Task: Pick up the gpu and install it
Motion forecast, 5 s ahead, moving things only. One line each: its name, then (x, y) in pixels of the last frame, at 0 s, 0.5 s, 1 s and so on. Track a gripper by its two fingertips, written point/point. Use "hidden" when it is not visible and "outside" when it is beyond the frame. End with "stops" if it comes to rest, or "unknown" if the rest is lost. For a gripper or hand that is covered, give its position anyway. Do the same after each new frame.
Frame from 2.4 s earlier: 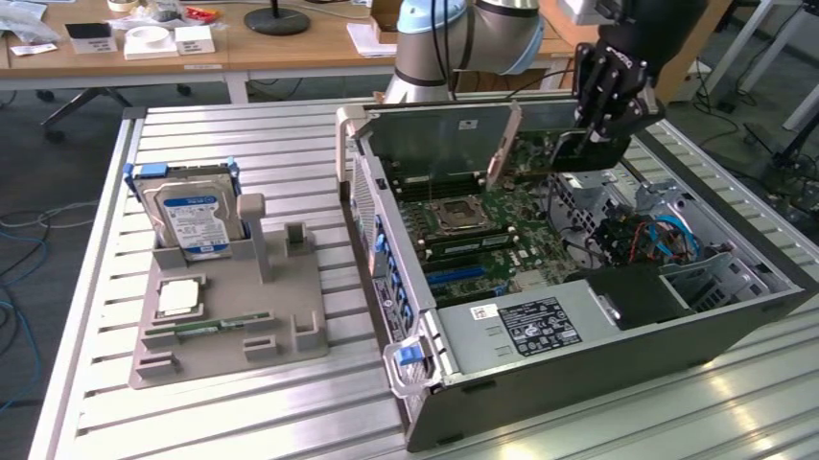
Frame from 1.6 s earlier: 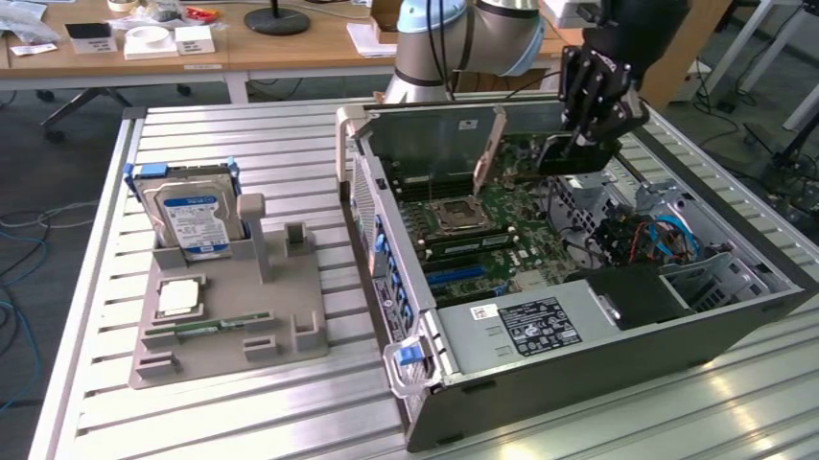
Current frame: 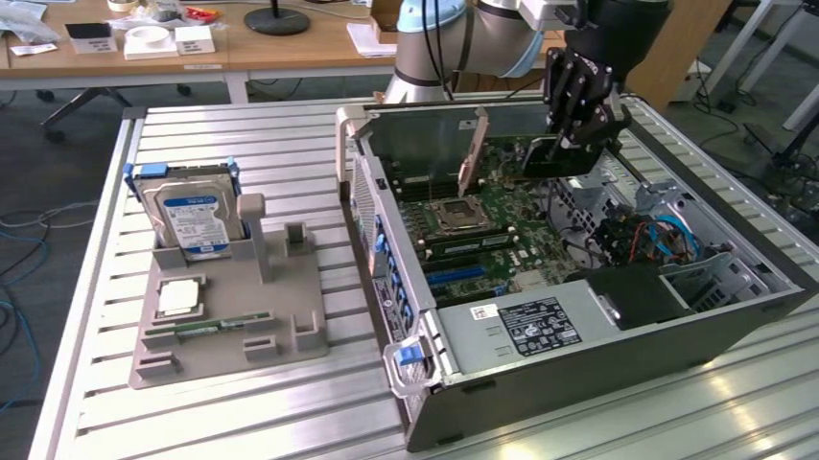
graphics card with metal bracket: (535, 153) (533, 155) (531, 158) (530, 160) (527, 164) (523, 169) (523, 169) (523, 169) (523, 169) (522, 170) (520, 176)
gripper: (549, 149)/(555, 159) (549, 149)/(555, 159) (549, 149)/(555, 159) (546, 154)/(552, 164) (542, 160)/(547, 170) (538, 166)/(543, 176) (537, 167)/(543, 177) stops

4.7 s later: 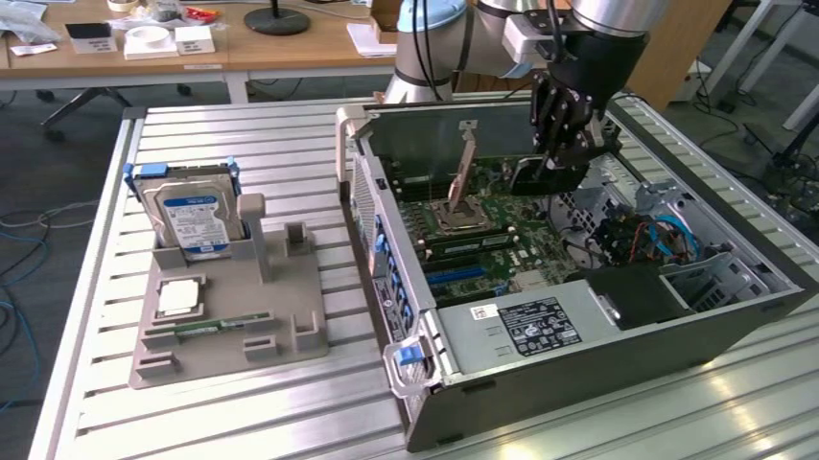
graphics card with metal bracket: (522, 171) (519, 178) (517, 183) (514, 187) (514, 190) (513, 193) (512, 196) stops
gripper: (537, 168)/(542, 178) (534, 174)/(539, 184) (531, 180)/(536, 190) (528, 185)/(534, 195) (526, 187)/(532, 197) (525, 192)/(530, 202) (524, 193)/(530, 203) stops

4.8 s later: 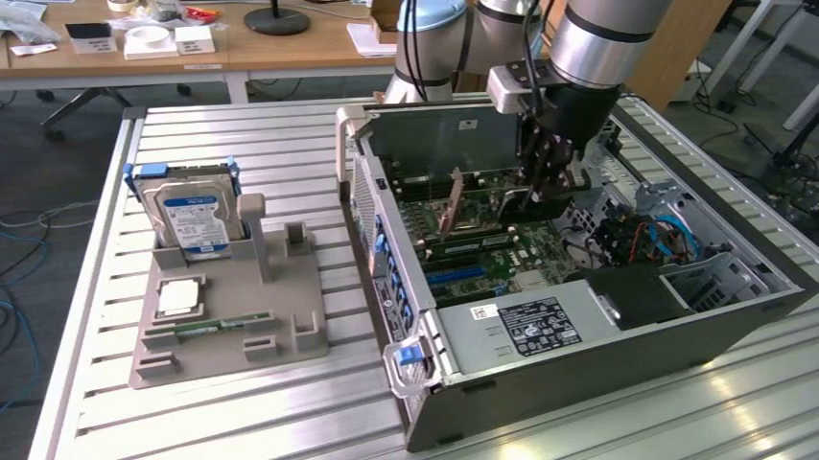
graphics card with metal bracket: (509, 201) (509, 201) (509, 201) (510, 202) (510, 205) (510, 208) (508, 211) (507, 214) (505, 217) (499, 218) (495, 222)
gripper: (523, 198)/(528, 208) (523, 198)/(528, 209) (523, 198)/(528, 209) (524, 199)/(529, 209) (525, 203)/(530, 213) (523, 207)/(528, 218) (522, 210)/(527, 220) (523, 212)/(528, 223) (520, 215)/(526, 225) (515, 218)/(520, 228) (512, 220)/(517, 231)

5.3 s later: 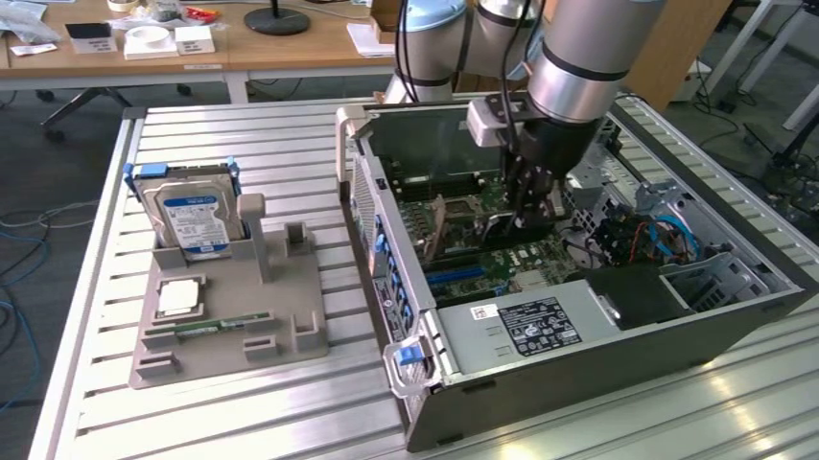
graphics card with metal bracket: (493, 224) (490, 225) (487, 227) (484, 229) (482, 231) (481, 234) (480, 236) stops
gripper: (508, 222)/(513, 233) (502, 224)/(507, 235) (502, 225)/(506, 235) (498, 227)/(503, 238) (496, 231)/(501, 241) (495, 234)/(500, 244) stops

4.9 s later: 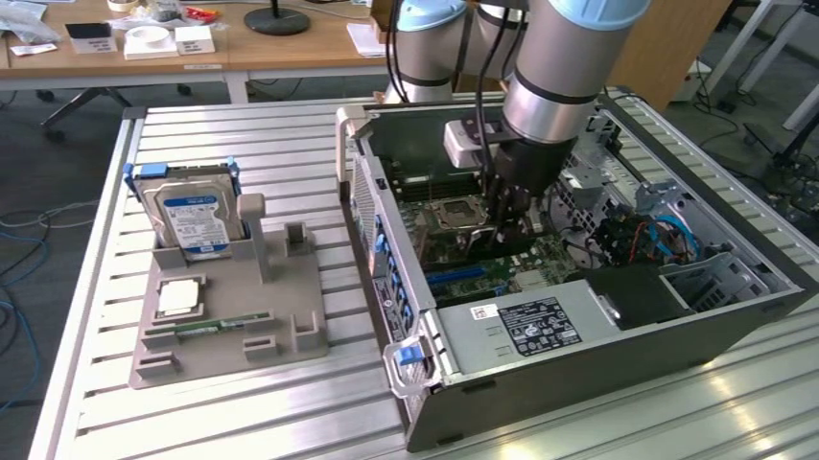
graphics card with metal bracket: (476, 238) (473, 239) (471, 241) (468, 242) (466, 243) (463, 244) stops
gripper: (490, 237)/(495, 247) (487, 238)/(492, 249) (486, 239)/(491, 250) (485, 242)/(489, 252) (482, 243)/(486, 253) (479, 243)/(483, 254) stops

